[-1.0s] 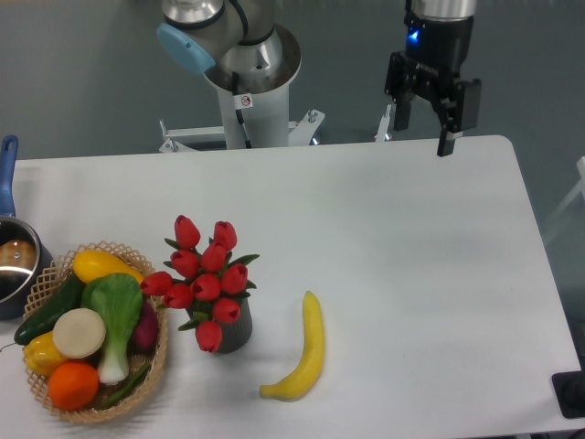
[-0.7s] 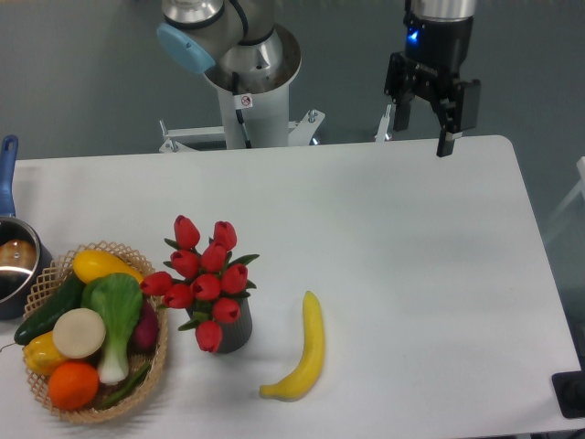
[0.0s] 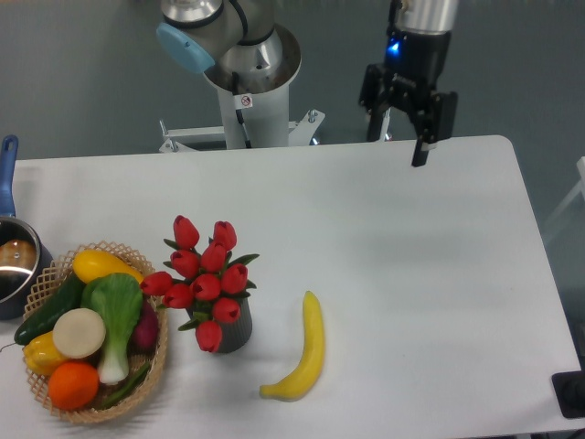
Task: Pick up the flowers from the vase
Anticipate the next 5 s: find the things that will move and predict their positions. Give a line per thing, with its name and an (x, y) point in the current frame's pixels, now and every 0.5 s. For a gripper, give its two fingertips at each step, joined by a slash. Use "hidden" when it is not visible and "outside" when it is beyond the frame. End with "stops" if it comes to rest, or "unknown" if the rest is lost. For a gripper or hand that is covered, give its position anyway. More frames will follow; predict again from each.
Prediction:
gripper: (416, 161)/(375, 138) (379, 189)/(328, 167) (312, 226)/(269, 194) (293, 250)/(250, 211) (276, 278)/(236, 236) (273, 289)/(235, 247) (249, 299)/(215, 255) (241, 306)/(208, 261) (231, 314)/(200, 268) (220, 320)/(191, 273) (208, 312)/(190, 283)

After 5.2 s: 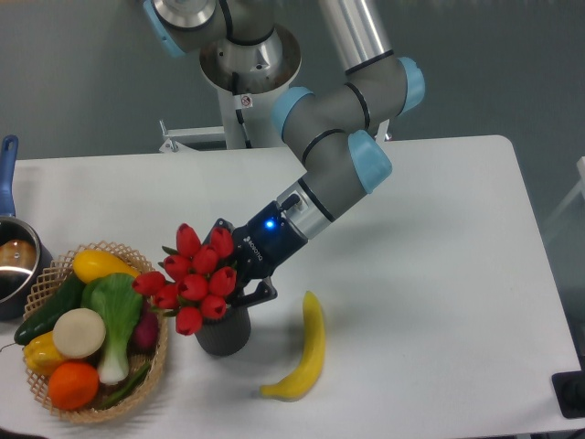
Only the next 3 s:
red tulip bouquet: (193, 280) (194, 275) (195, 268) (197, 249) (184, 209) (250, 188) (301, 173)
gripper: (207, 310)/(192, 285) (206, 309)/(193, 288) (203, 298)/(188, 277) (205, 286)/(188, 264) (190, 255)/(170, 231) (177, 230)/(155, 204) (339, 226)/(309, 205)

